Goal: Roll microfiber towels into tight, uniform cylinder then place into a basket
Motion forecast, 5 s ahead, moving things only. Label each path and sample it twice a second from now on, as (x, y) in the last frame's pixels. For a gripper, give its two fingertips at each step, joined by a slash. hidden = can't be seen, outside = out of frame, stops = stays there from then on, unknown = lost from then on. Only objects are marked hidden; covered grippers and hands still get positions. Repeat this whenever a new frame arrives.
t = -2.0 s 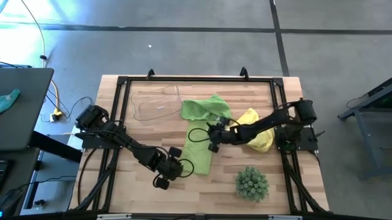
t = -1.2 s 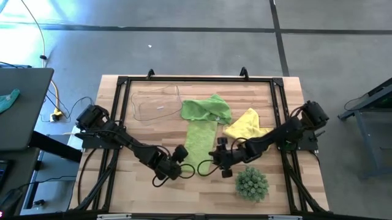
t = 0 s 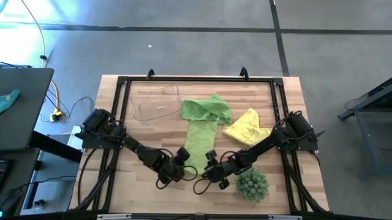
robot's left gripper: (184, 166)/(182, 169) (183, 171)/(183, 172) (185, 173)/(185, 173) (185, 174)/(185, 174) (186, 175)/(186, 175) (184, 167)/(184, 167) (184, 167)/(184, 167) (183, 167)/(184, 167) (183, 165)/(184, 167) (179, 165)/(179, 171) (187, 167)/(187, 174)
robot's right gripper: (207, 175)/(205, 169) (208, 175)/(208, 175) (214, 171)/(214, 170) (213, 169)/(213, 169) (210, 171)/(210, 171) (209, 162)/(209, 162) (210, 164)/(211, 161) (205, 165)/(206, 162) stops

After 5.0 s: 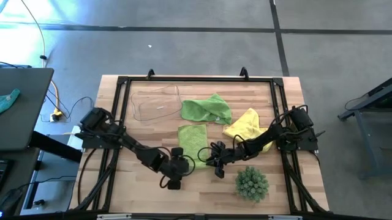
light green microfiber towel: (194, 147) (194, 147) (194, 147) (194, 147) (193, 147) (192, 149) (191, 151) (190, 148) (192, 144) (193, 139) (194, 138)
robot's left gripper: (187, 167)/(187, 174) (184, 165)/(183, 172) (184, 166)/(184, 172) (184, 166)/(184, 172) (184, 166)/(184, 172) (183, 168)/(183, 169) (182, 173)/(182, 173) (179, 160)/(179, 160) (179, 155)/(179, 155) stops
robot's right gripper: (207, 164)/(207, 161) (207, 164)/(207, 161) (208, 168)/(207, 163) (207, 170)/(206, 163) (205, 167)/(205, 162) (206, 165)/(206, 165) (204, 169)/(204, 169) (203, 159)/(203, 159) (206, 156)/(207, 153) (201, 158)/(201, 154) (200, 158)/(200, 151)

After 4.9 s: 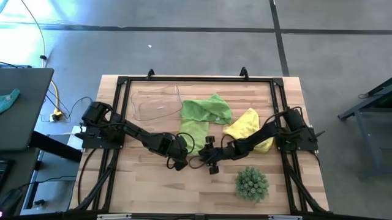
robot's left gripper: (181, 153)/(181, 153) (178, 152)/(179, 155) (180, 153)/(179, 158) (183, 148)/(182, 155) (181, 152)/(181, 153) (182, 161)/(182, 161) (182, 160)/(182, 161) (182, 159)/(182, 160) (178, 152)/(178, 156) (182, 153)/(181, 158) (183, 153)/(182, 158)

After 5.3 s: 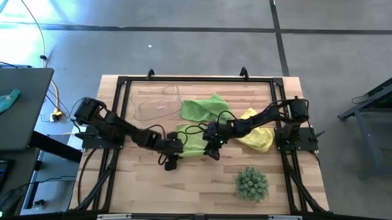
robot's left gripper: (181, 154)/(181, 159) (182, 153)/(182, 157) (182, 153)/(182, 157) (182, 153)/(182, 157) (183, 151)/(183, 156) (181, 146)/(181, 153) (184, 146)/(184, 152) stops
robot's right gripper: (204, 154)/(204, 151) (204, 158)/(203, 153) (203, 158)/(201, 154) (203, 153)/(202, 148) (205, 151)/(204, 145) (206, 149)/(206, 149) (206, 148)/(206, 147) (205, 148)/(206, 145) (206, 155)/(205, 150) (213, 150)/(212, 145) (204, 151)/(204, 146)

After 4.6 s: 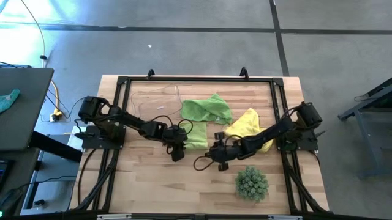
robot's right gripper: (209, 154)/(209, 149) (204, 150)/(203, 144) (204, 147)/(203, 140) (204, 144)/(204, 141) (203, 146)/(203, 146) (203, 148)/(203, 147) (203, 149)/(203, 147) (205, 153)/(204, 148) (204, 147)/(203, 143) (204, 145)/(204, 141) (204, 145)/(204, 145)

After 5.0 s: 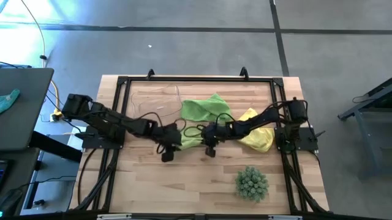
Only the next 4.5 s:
light green microfiber towel: (192, 137) (192, 138) (192, 138) (195, 150) (195, 150) (194, 149) (194, 147) stops
robot's left gripper: (182, 146)/(181, 150) (185, 145)/(184, 150) (182, 146)/(183, 149) (185, 158)/(185, 158) (185, 154)/(185, 154) (185, 154)/(186, 155) (182, 152)/(182, 155) (184, 153)/(183, 158) (183, 147)/(183, 152) (182, 148)/(183, 152)
robot's right gripper: (204, 145)/(204, 145) (204, 148)/(204, 148) (204, 148)/(204, 147) (205, 153)/(204, 149) (204, 157)/(203, 153) (205, 159)/(203, 152) (204, 155)/(204, 155) (204, 152)/(204, 151) (204, 152)/(204, 150) (207, 150)/(206, 145)

